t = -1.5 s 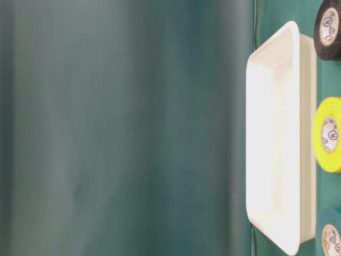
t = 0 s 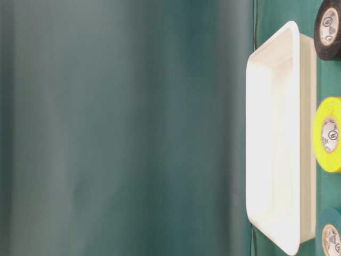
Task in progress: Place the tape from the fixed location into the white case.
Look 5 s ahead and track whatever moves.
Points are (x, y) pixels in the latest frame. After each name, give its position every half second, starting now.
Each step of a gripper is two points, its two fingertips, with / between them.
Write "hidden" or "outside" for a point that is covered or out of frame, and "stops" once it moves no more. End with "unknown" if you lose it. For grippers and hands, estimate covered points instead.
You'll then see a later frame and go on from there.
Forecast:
robot's left gripper: outside outside outside outside outside (109, 199)/(95, 214) (113, 195)/(100, 207) (143, 207)/(127, 215) (183, 230)/(174, 228) (174, 234)/(165, 231) (174, 234)/(165, 231)

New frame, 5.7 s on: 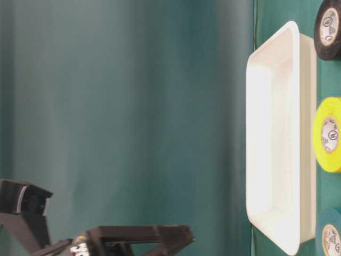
teal tape roll: (332, 238) (332, 238) (332, 238) (332, 238) (332, 238) (332, 238) (332, 238) (332, 238) (320, 237) (255, 235) (185, 235)
robot's left gripper: (195, 234)/(192, 231) (260, 239)/(274, 231) (293, 236)/(316, 228) (322, 242)/outside outside outside outside outside outside (284, 243)/(288, 241) (182, 241)/(180, 240)

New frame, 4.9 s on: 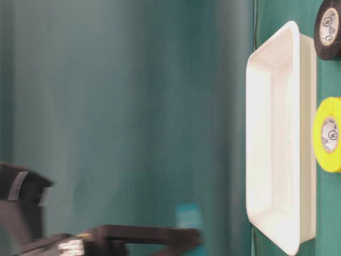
teal tape roll: (192, 235) (157, 238) (129, 240) (129, 240) (128, 239) (128, 236) (131, 235) (134, 206) (135, 162) (135, 145) (154, 145)
robot's left gripper: (204, 241)/(204, 240) (141, 248)/(138, 248) (138, 248)/(134, 249) (139, 248)/(135, 248) (138, 248)/(135, 248) (132, 233)/(129, 231) (133, 227)/(131, 224) (141, 204)/(140, 200) (135, 143)/(134, 138) (133, 132)/(131, 126) (137, 132)/(135, 127)

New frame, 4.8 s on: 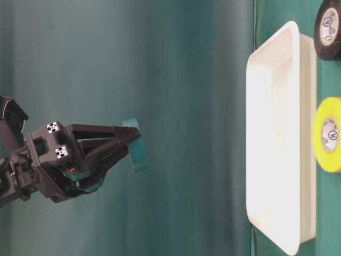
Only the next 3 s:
teal tape roll: (135, 145) (182, 146) (230, 146) (264, 146) (277, 144) (284, 143) (284, 144)
robot's left gripper: (133, 132)/(131, 126) (181, 135)/(182, 130) (243, 132)/(246, 127) (272, 134)/(276, 129) (274, 132)/(277, 127) (268, 140)/(285, 119) (265, 145)/(281, 125)

